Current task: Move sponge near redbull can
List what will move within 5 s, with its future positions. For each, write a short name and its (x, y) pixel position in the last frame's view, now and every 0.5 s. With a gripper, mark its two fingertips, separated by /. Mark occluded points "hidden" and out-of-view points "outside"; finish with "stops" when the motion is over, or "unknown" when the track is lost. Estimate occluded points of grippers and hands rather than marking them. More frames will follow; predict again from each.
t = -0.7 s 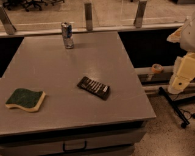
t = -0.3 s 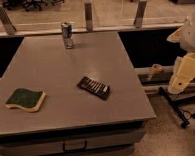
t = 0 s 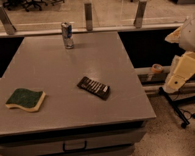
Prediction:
green and yellow sponge: (26, 100) (26, 100) (26, 100) (26, 100) (26, 100) (26, 100) (26, 100) (26, 100) (26, 100) (26, 100) (28, 95)
robot gripper: (167, 90)/(166, 39) (131, 86)/(141, 38) (95, 90)/(113, 39) (67, 98)/(91, 43) (54, 105)/(82, 50) (42, 112)/(72, 56) (28, 116)/(60, 64) (14, 120)/(46, 69) (9, 126)/(38, 75) (10, 128)/(35, 81) (17, 117)/(37, 81)

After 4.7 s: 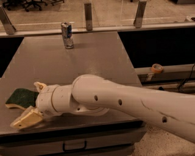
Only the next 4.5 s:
green and yellow sponge: (26, 100) (29, 93) (33, 86) (42, 76) (55, 65) (63, 57) (67, 52) (68, 53) (70, 55) (70, 55)
robot gripper: (12, 125)/(35, 83) (20, 112)/(38, 80) (27, 100)/(41, 76) (38, 85)/(49, 69) (51, 73)/(62, 60) (60, 64)/(70, 53) (64, 58)/(74, 48) (65, 58)/(75, 48) (64, 63)/(80, 45) (74, 61)/(99, 35)

